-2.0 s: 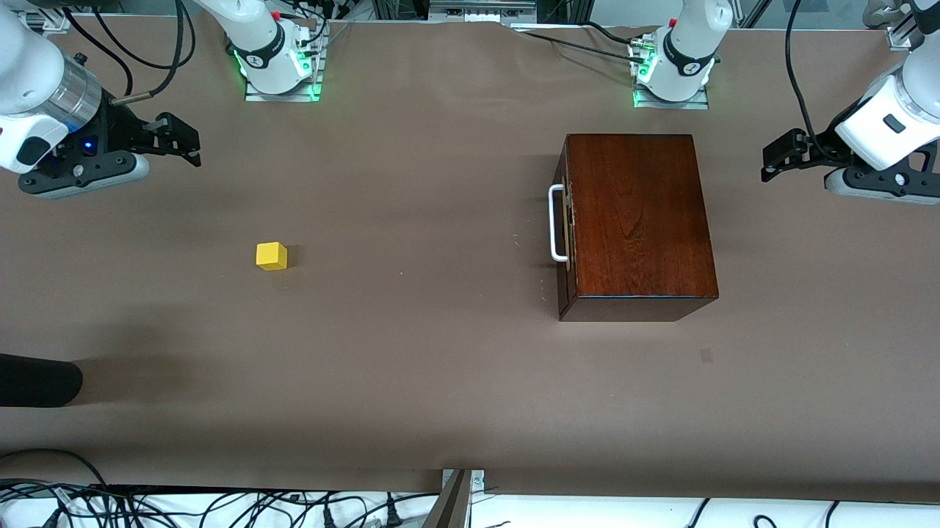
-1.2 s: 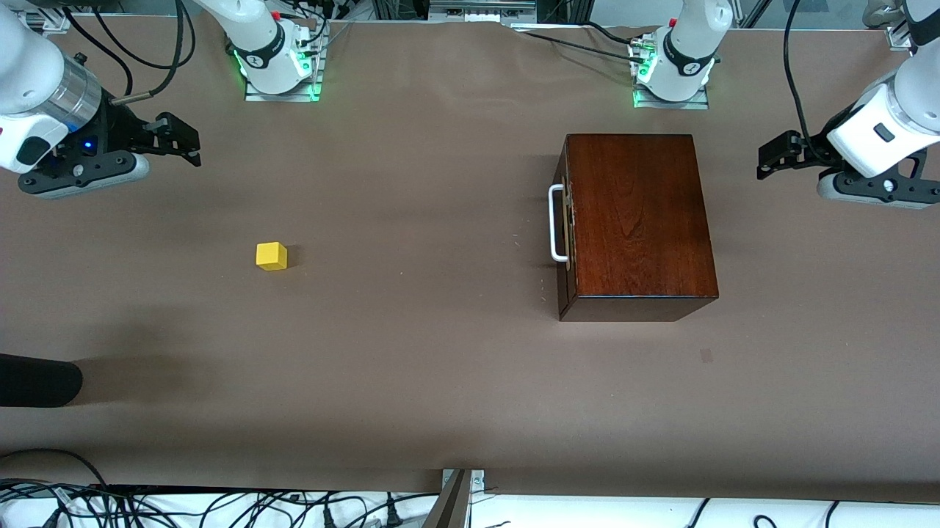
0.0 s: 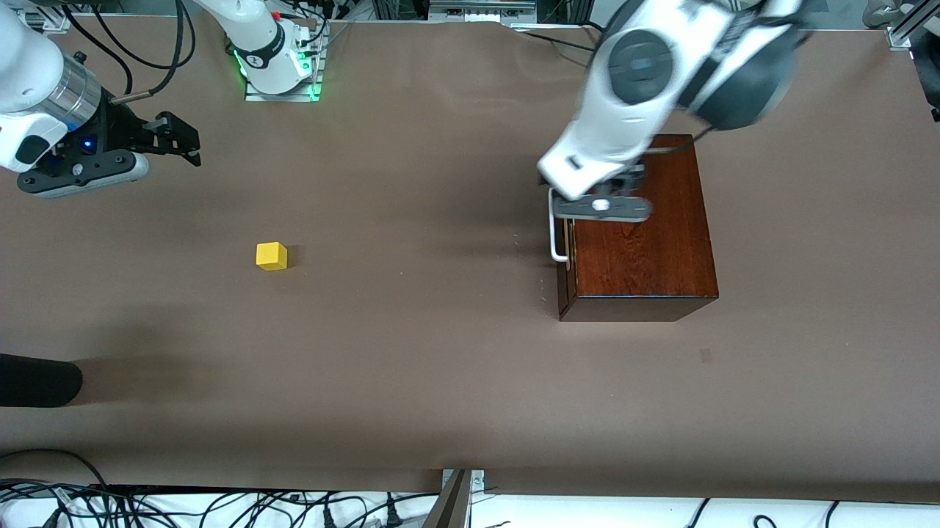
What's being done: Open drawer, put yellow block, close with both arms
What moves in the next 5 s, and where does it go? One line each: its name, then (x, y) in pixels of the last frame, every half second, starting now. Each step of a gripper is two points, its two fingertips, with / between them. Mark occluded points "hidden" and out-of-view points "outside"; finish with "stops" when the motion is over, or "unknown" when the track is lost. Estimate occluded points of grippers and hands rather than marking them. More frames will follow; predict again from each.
wooden drawer with white handle: (620, 226) (620, 226) (620, 226) (620, 226) (617, 226) (606, 226) (594, 226) (581, 226) stops
robot's left gripper: (555, 188)/(607, 190) (512, 198)/(556, 199) (524, 218)/(566, 218) (522, 228)/(562, 228) (516, 238)/(555, 236) (497, 241)/(537, 238) (478, 239)/(518, 238) (468, 239)/(509, 238) stops
robot's right gripper: (137, 176)/(196, 162) (137, 176)/(196, 162) (137, 176)/(196, 162) (137, 176)/(196, 162) (137, 176)/(196, 162) (137, 178)/(195, 164) (130, 189)/(190, 175) (157, 215)/(212, 201) (182, 245)/(231, 231) (213, 264)/(257, 254) (231, 266)/(271, 259)

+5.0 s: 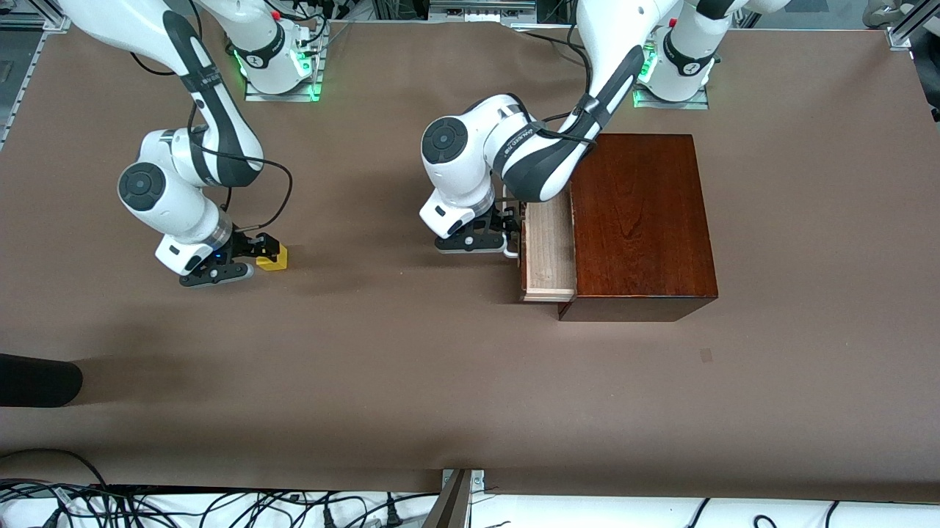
yellow block: (272, 255) (272, 256) (270, 258) (268, 259) (266, 257) (285, 242) hidden (526, 173) (548, 173) (551, 186) (544, 194)
robot's left gripper: (465, 234)/(506, 233) (464, 231)/(505, 230) (470, 217)/(514, 215) (600, 217)/(659, 216) (715, 200)/(778, 204) (769, 194)/(827, 200) (759, 182)/(820, 189) stops
robot's right gripper: (232, 266)/(271, 259) (240, 262)/(278, 256) (248, 260)/(280, 256) (255, 261)/(277, 258) (251, 259)/(276, 253) (284, 239)/(311, 227) (428, 199)/(448, 179) (523, 181)/(533, 161) (549, 183)/(553, 164) (553, 196)/(552, 176) (545, 204)/(544, 185)

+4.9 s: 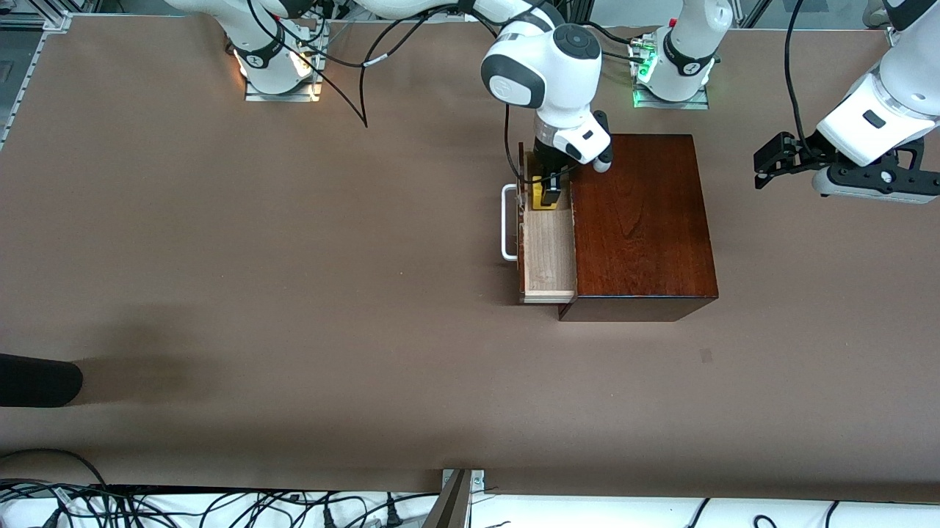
wooden drawer with white handle: (574, 226) (574, 226) (574, 226) (574, 226) (574, 226) (574, 226) (574, 226) (574, 226) (581, 226) (596, 226) (611, 226)
robot's left gripper: (759, 182)/(820, 190) (759, 182)/(820, 190) (759, 182)/(820, 190) (759, 182)/(819, 190) (713, 154)/(772, 169) (617, 127)/(663, 160) (522, 127)/(541, 173) (483, 186)/(481, 228) (488, 203)/(481, 242) (520, 204)/(515, 244) (545, 205)/(540, 246)
robot's right gripper: (546, 204)/(545, 184) (540, 209)/(539, 189) (538, 215)/(536, 190) (547, 206)/(547, 170) (420, 226)/(447, 181) (270, 237)/(318, 193) (148, 196)/(207, 167) (122, 173)/(180, 156) stops

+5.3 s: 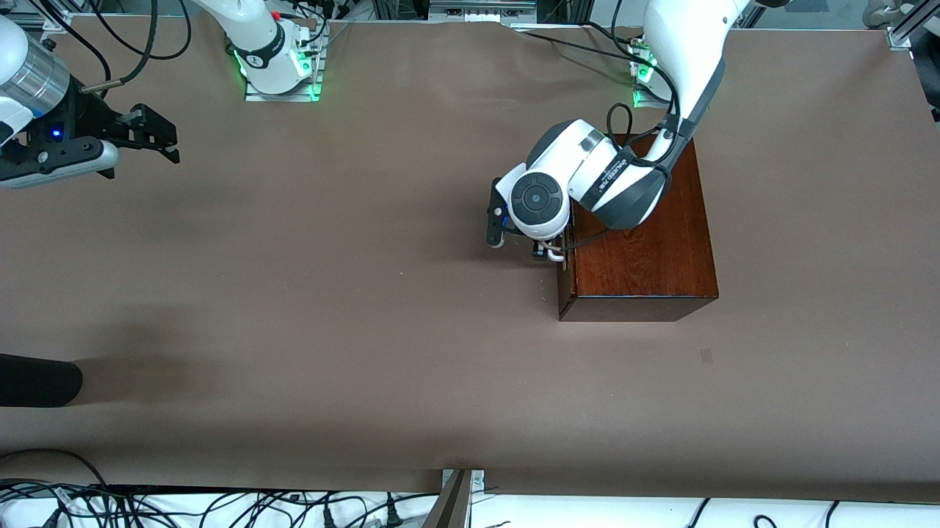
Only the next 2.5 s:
robot's left gripper: (547, 204)/(543, 246) (549, 203)/(545, 244) (591, 188)/(600, 236) (736, 198)/(772, 245) (771, 183)/(834, 198) (767, 188)/(829, 192)

